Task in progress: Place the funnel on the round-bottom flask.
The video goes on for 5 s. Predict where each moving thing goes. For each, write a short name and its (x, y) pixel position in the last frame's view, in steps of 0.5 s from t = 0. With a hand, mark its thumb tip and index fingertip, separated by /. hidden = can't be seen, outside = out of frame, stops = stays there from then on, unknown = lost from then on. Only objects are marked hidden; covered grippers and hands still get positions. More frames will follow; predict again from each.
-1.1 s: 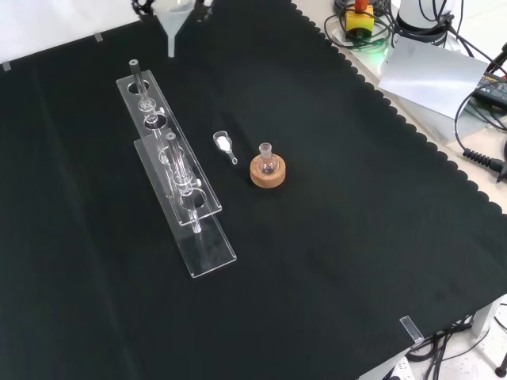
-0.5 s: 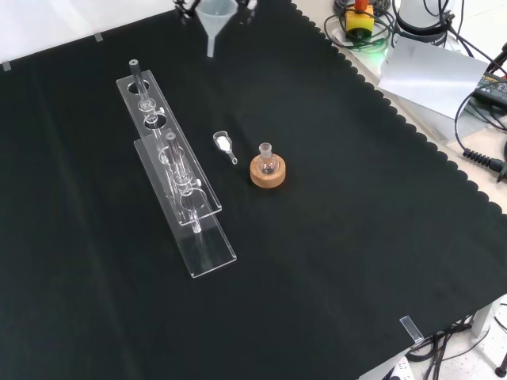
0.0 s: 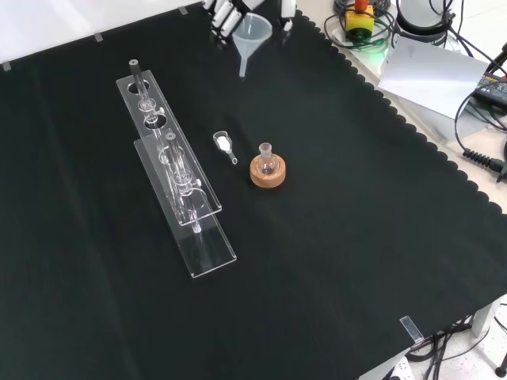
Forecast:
translucent plastic funnel: (250, 38) (258, 51) (265, 64) (270, 77) (274, 91) (276, 99) (276, 104) (275, 108) (273, 112) (271, 115) (270, 116)
white five-fingered robot hand: (283, 42)/(223, 45) (290, 53)/(231, 59) (297, 65)/(240, 73) (301, 77)/(246, 89) (305, 90)/(250, 105) (306, 98)/(252, 114) (305, 104)/(252, 120) (304, 108)/(251, 124) (303, 110)/(249, 128) (301, 112)/(247, 130) (300, 114)/(246, 131)

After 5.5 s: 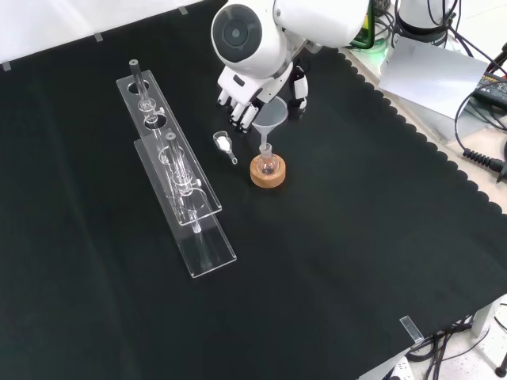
translucent plastic funnel: (269, 118) (269, 121) (269, 121) (268, 123) (267, 125) (267, 127) (269, 128) (268, 130) (266, 132) stops
white five-fingered robot hand: (298, 116)/(244, 133) (297, 119)/(244, 135) (297, 120)/(244, 136) (296, 121)/(243, 138) (295, 123)/(242, 140) (296, 125)/(242, 142) (299, 127)/(237, 150) (300, 126)/(234, 151) (302, 125)/(234, 148) (304, 113)/(234, 130) (297, 85)/(229, 95)

